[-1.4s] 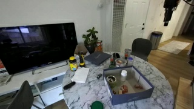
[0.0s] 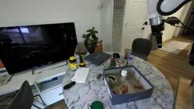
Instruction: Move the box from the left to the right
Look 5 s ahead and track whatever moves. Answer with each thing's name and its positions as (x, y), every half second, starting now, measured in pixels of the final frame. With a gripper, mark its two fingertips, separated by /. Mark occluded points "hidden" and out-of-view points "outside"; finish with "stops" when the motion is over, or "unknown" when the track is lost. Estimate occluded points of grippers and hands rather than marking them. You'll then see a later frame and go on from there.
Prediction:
open blue shoebox: (128, 85) (128, 85) (128, 85) (128, 85) (128, 85) (128, 85) (128, 85) (128, 85) (129, 85) (133, 86) (140, 85)
white pill bottle: (124, 76) (124, 76) (124, 76) (124, 76) (124, 76) (124, 76) (124, 76) (124, 76) (125, 76) (128, 76) (134, 75)
round metal tin: (112, 82) (112, 82) (112, 82) (112, 82) (112, 82) (112, 82) (112, 82) (112, 82) (113, 82) (117, 84) (124, 83)
red snack packet: (124, 89) (124, 89) (124, 89) (124, 89) (124, 89) (124, 89) (124, 89) (124, 89) (126, 89) (131, 90) (138, 89)
small red candy wrapper: (139, 87) (139, 87) (139, 87) (139, 87) (139, 87) (139, 87) (139, 87) (139, 87) (140, 87) (144, 86) (150, 84)
gripper: (159, 43)/(160, 48) (157, 48)/(156, 52) (149, 63)/(144, 66) (151, 73)/(144, 77) (147, 73)/(139, 75) (149, 75)/(142, 76) (146, 76)/(138, 77) (142, 78)/(137, 79) (142, 80)/(142, 80) (146, 78)/(145, 79) (152, 76)/(152, 76)

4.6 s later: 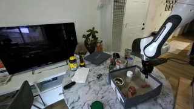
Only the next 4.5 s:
open blue shoebox: (135, 86) (140, 85) (139, 81) (140, 78) (141, 77) (146, 75) (149, 70) (149, 69) (149, 68) (149, 66)
white pill bottle: (129, 76) (134, 75) (133, 72) (133, 69) (133, 69) (137, 67) (138, 65) stops
round metal tin: (119, 84) (125, 83) (124, 80) (126, 78) (127, 78) (135, 77) (139, 75) (139, 74) (139, 72) (139, 70)
red snack packet: (132, 91) (139, 88) (138, 85) (139, 81) (140, 81) (146, 77) (148, 73) (148, 73) (148, 71) (148, 70)
small red candy wrapper: (145, 86) (151, 83) (149, 80) (149, 75) (149, 75) (151, 69) (149, 67) (148, 68) (147, 67) (147, 67)
gripper: (147, 78)/(147, 78) (152, 76)/(152, 76) (150, 73)/(150, 73) (149, 68)/(149, 68) (149, 68)/(149, 68) (149, 62)/(149, 62) (147, 58)/(147, 58) (147, 56)/(147, 56) (145, 56)/(145, 56) (147, 51)/(147, 54)

